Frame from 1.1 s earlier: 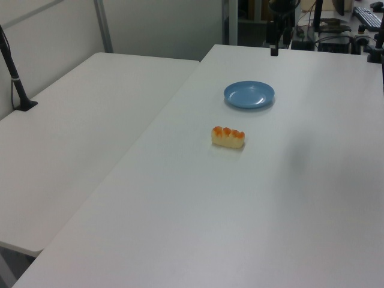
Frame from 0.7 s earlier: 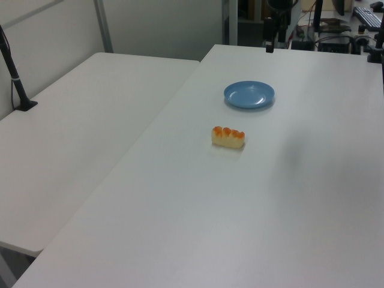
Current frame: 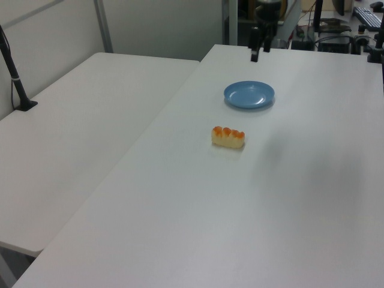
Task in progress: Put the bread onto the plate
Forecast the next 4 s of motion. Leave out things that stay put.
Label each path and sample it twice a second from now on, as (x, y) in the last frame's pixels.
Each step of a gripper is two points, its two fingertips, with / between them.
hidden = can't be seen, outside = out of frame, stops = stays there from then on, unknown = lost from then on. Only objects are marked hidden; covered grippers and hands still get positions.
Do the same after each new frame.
bread roll with orange top: (228, 137) (228, 137) (228, 137) (227, 137) (234, 110) (243, 90) (248, 91) stops
gripper: (267, 52)/(255, 61) (236, 96)/(226, 107) (231, 123)/(223, 138) (230, 134)/(226, 144) (230, 116)/(227, 122) (256, 71)/(253, 77) (252, 86)/(250, 93) (251, 71)/(244, 85) (286, 29)/(276, 40)

